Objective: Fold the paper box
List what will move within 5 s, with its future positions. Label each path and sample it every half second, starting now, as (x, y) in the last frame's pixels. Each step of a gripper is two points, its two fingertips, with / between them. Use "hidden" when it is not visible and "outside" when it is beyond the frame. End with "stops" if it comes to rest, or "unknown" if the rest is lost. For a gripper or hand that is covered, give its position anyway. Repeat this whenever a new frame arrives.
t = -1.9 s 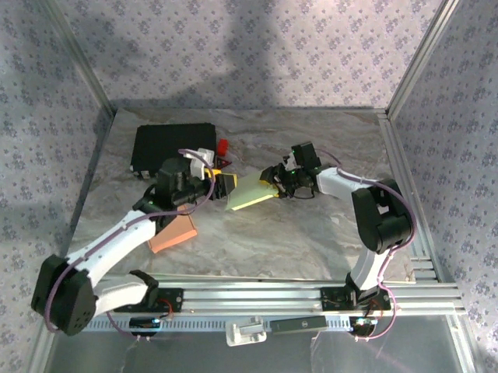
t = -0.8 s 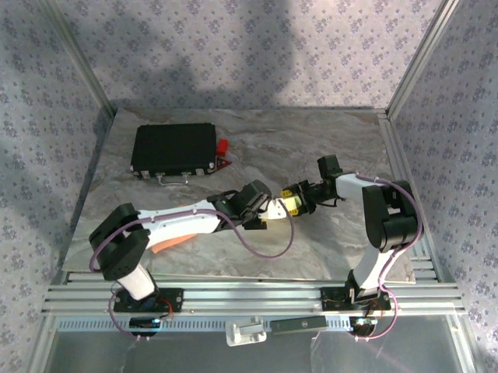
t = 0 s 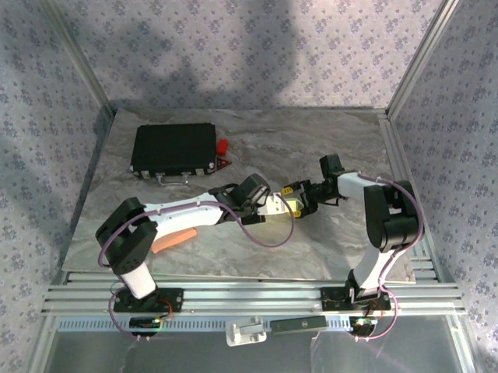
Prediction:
light green paper box: (274, 207) (280, 196) (275, 204) (270, 212) (265, 220) stops
robot's left gripper: (260, 200)/(262, 214) (264, 198)/(266, 209) (259, 211)/(261, 222) (254, 215)/(255, 226) (252, 214)/(254, 226) (253, 214)/(255, 226) (255, 210)/(257, 225) (255, 201)/(260, 217) (236, 198)/(248, 209) (231, 208)/(240, 215) (234, 211)/(239, 215)
robot's right gripper: (282, 196)/(287, 212) (293, 179)/(299, 198) (307, 175)/(314, 193) (302, 190)/(314, 195) (290, 202)/(305, 201) (290, 199)/(304, 196) (284, 206)/(298, 202) (283, 207)/(296, 203) (284, 207)/(294, 204) stops

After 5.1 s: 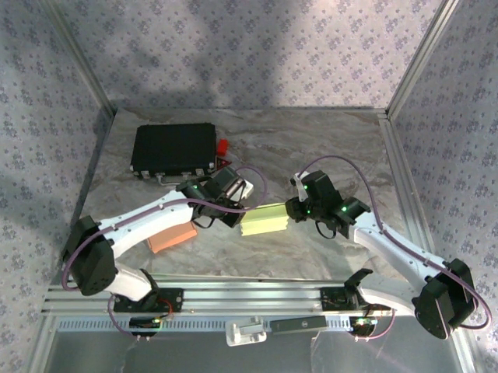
robot's left gripper: (235, 212)/(239, 215) (236, 213)/(244, 217) (238, 213)/(244, 215) (238, 213)/(244, 216) (238, 214)/(247, 217) (237, 213)/(244, 215) (240, 214)/(243, 215) (242, 215)/(243, 215) stops

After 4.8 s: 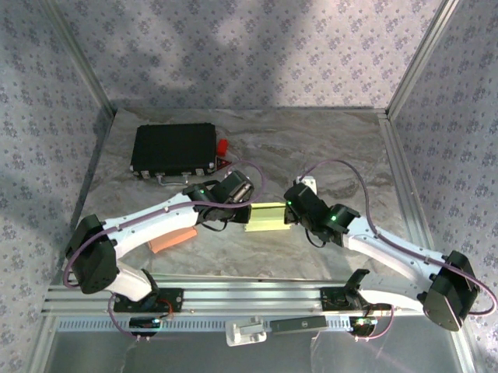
robot's right gripper: (293, 206)/(293, 206) (292, 207)/(293, 207) (294, 207)/(294, 207) (294, 208)/(294, 208) (295, 210)/(295, 210) (296, 213)/(296, 213) (291, 220)/(302, 220) (297, 214)/(308, 225) (294, 210)/(300, 232) (291, 211)/(294, 230) (291, 213)/(294, 229)

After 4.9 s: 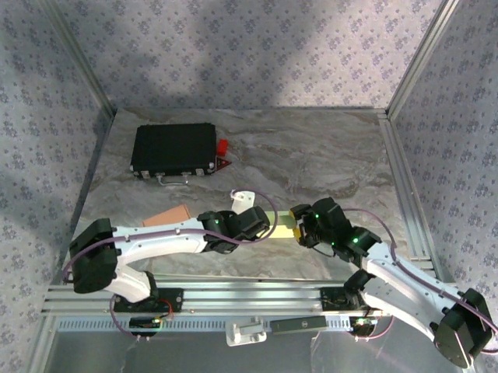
robot's left gripper: (241, 217)/(251, 219) (241, 204)/(252, 203) (248, 214)/(256, 213) (247, 217)/(253, 216) (245, 219)/(251, 218) (244, 220)/(249, 219) (243, 221)/(249, 220) (237, 221)/(248, 219) (244, 221)/(249, 220) (246, 220)/(249, 220) (248, 222)/(250, 222)
robot's right gripper: (291, 213)/(294, 229) (291, 214)/(294, 229) (291, 214)/(294, 229) (291, 214)/(294, 229) (292, 216)/(295, 229) (293, 218)/(295, 229) (293, 219)/(295, 228) (293, 219)/(295, 228) (293, 220)/(295, 228) (294, 220)/(297, 231) (273, 213)/(282, 239)

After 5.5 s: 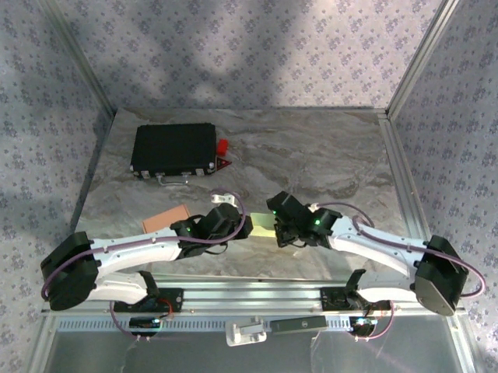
light green paper box: (272, 225) (272, 222) (269, 224) (266, 226) (264, 228) (253, 221) stops
robot's left gripper: (248, 223)/(251, 222) (245, 224)/(253, 223) (237, 211)/(246, 211) (237, 213)/(246, 212) (237, 213)/(246, 212) (228, 209)/(237, 208) (158, 189)/(184, 180) (136, 198)/(165, 196) (139, 183)/(167, 182) (139, 179)/(167, 178) (140, 187)/(166, 184)
robot's right gripper: (270, 207)/(277, 232) (269, 210)/(273, 229) (271, 215)/(274, 231) (274, 226)/(280, 240) (263, 219)/(269, 236) (258, 219)/(269, 242) (328, 180)/(354, 197) (344, 196)/(374, 203) (336, 190)/(364, 193) (332, 182)/(358, 183) (335, 174)/(361, 176)

